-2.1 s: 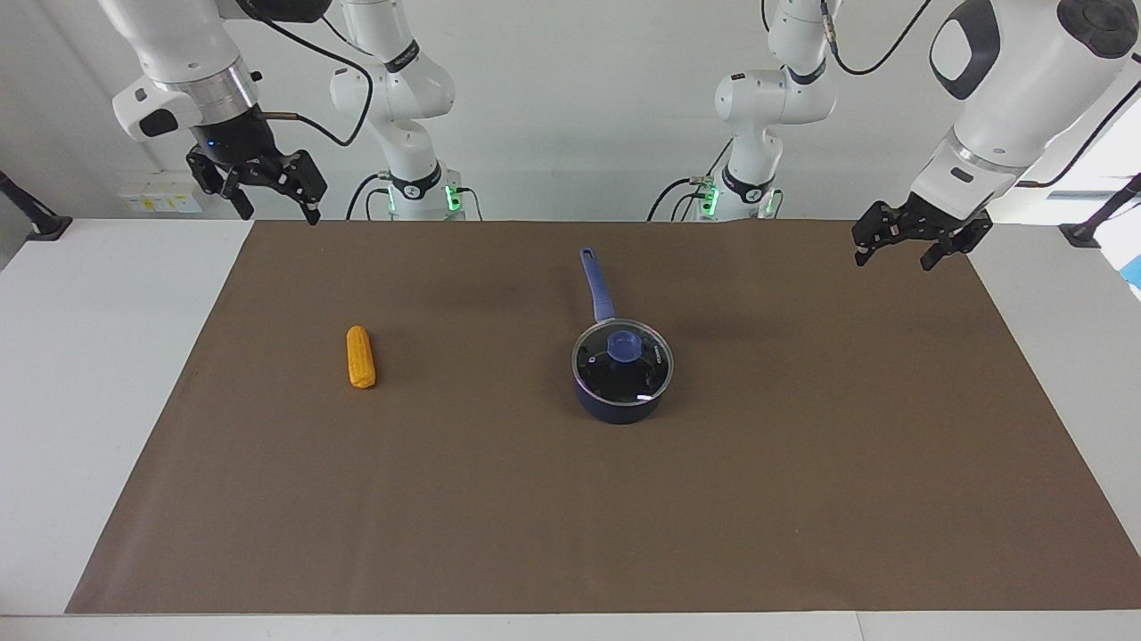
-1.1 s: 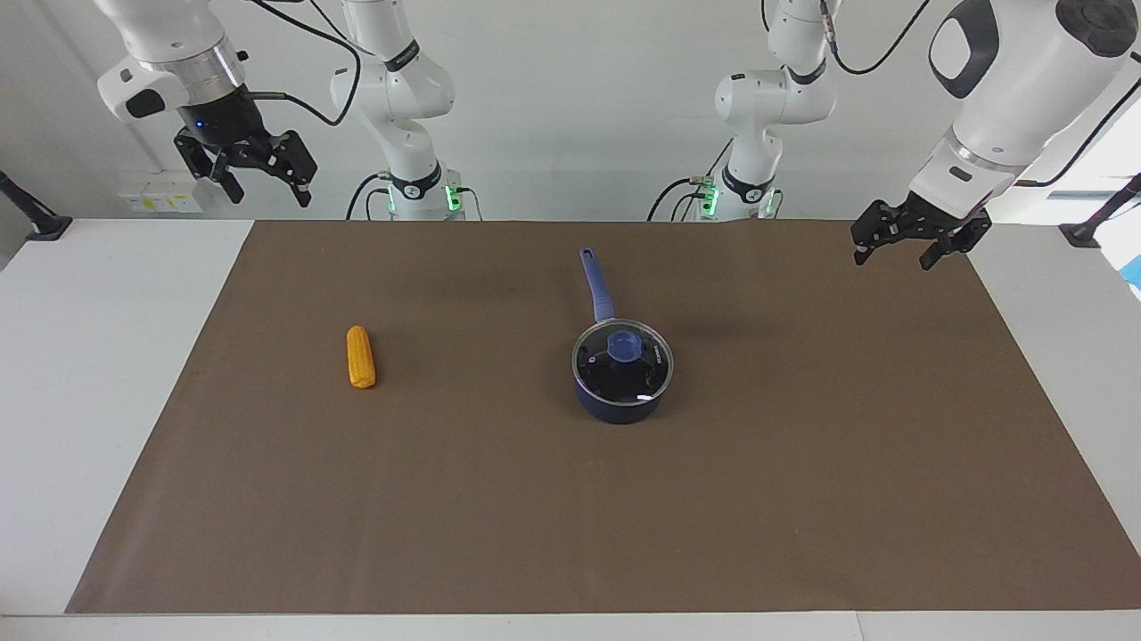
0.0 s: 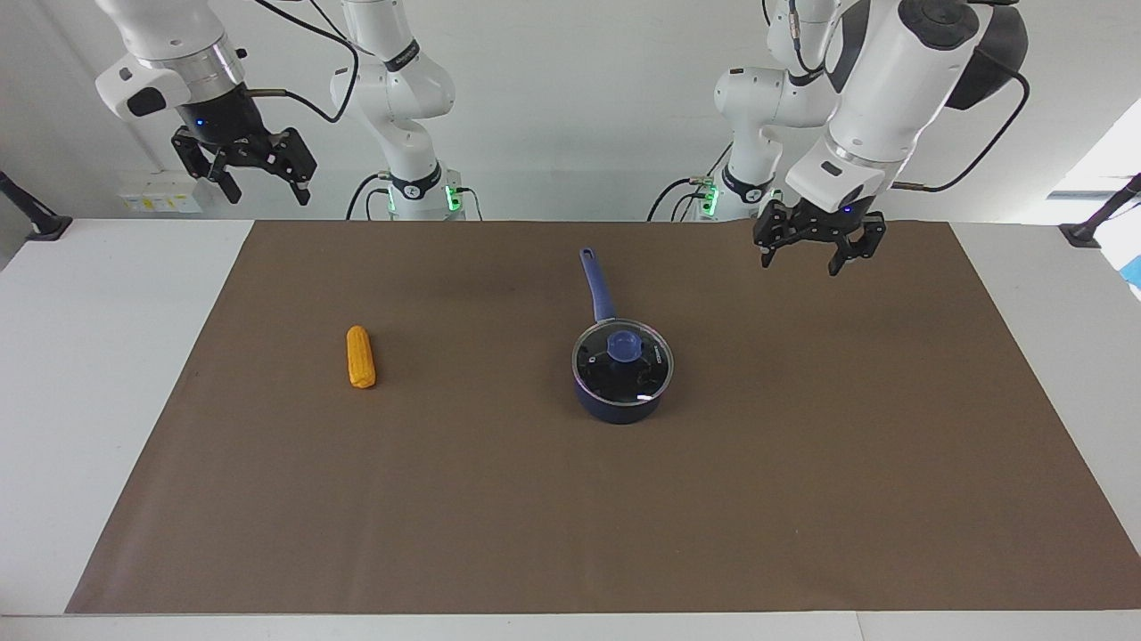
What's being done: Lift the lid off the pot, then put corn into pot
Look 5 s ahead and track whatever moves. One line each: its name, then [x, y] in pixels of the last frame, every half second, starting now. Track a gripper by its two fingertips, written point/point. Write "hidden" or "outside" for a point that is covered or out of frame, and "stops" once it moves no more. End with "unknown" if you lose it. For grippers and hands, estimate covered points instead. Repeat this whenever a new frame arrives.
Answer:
glass lid with blue knob: [622, 360] [622, 360] [622, 360] [622, 360] [622, 360] [622, 360] [625, 361] [647, 358] [723, 352] [805, 351] [841, 354]
robot's left gripper: [768, 263]/[830, 270] [695, 293]/[754, 300] [615, 331]/[669, 335] [598, 342]/[651, 343] [600, 346]/[652, 345] [605, 348]/[652, 347] [610, 349]/[642, 348] [633, 343]/[667, 339] [707, 327]/[743, 325] [799, 339]/[835, 338] [848, 330]/[882, 331]
robot's right gripper: [238, 197]/[302, 200] [238, 197]/[302, 200] [237, 197]/[301, 200] [236, 197]/[300, 200] [236, 197]/[300, 200] [236, 197]/[300, 200] [236, 197]/[300, 200] [236, 197]/[300, 200] [238, 197]/[303, 199] [261, 248]/[324, 246] [301, 353]/[357, 340]

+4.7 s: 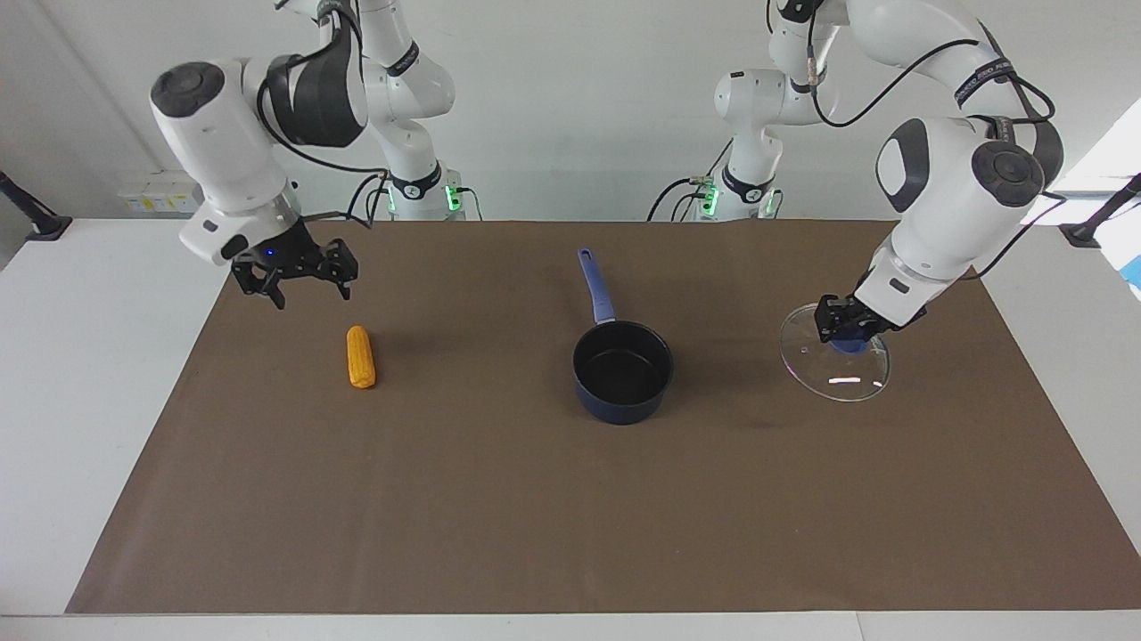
yellow corn cob: [360, 356] [360, 356] [360, 356] [359, 358] [358, 361] [384, 356] [464, 334] [562, 337] [608, 354] [621, 365] [621, 371]
robot's left gripper: [827, 338]/[862, 338] [851, 332]/[883, 332] [836, 353]/[865, 352] [834, 353]/[880, 352] [848, 340]/[899, 341] [856, 296]/[913, 298] [865, 259]/[923, 261] [867, 245]/[925, 247] [876, 245]/[934, 245] stops
robot's right gripper: [283, 301]/[343, 293] [315, 368]/[368, 354] [332, 372]/[380, 358] [342, 375]/[379, 363] [351, 374]/[371, 368] [369, 367]/[391, 362] [461, 339]/[484, 336] [544, 337]/[566, 337] [610, 361]/[632, 362] [612, 370]/[633, 371] [612, 379]/[633, 380]

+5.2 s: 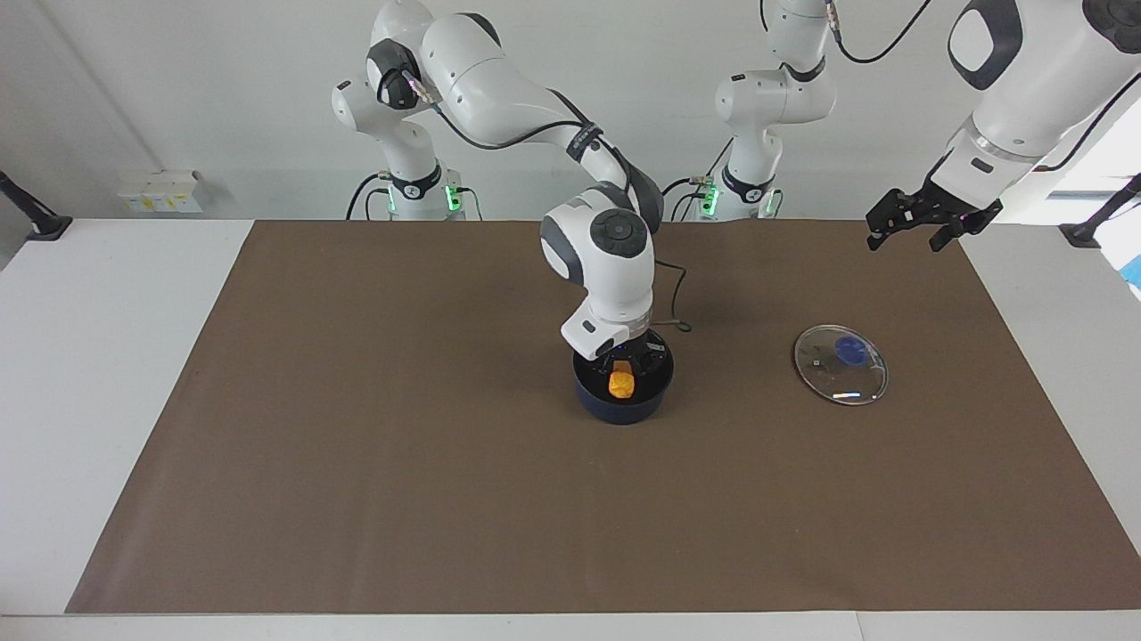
robot's right gripper: [610, 379]/[634, 380] [595, 373]/[646, 376] [492, 344]/[551, 348] [415, 288]/[479, 295] [330, 208]/[396, 214] [252, 169]/[317, 175] [259, 176]/[322, 182] [262, 178]/[325, 184] [259, 184]/[323, 188] [244, 190]/[308, 193] [243, 193]/[309, 195]

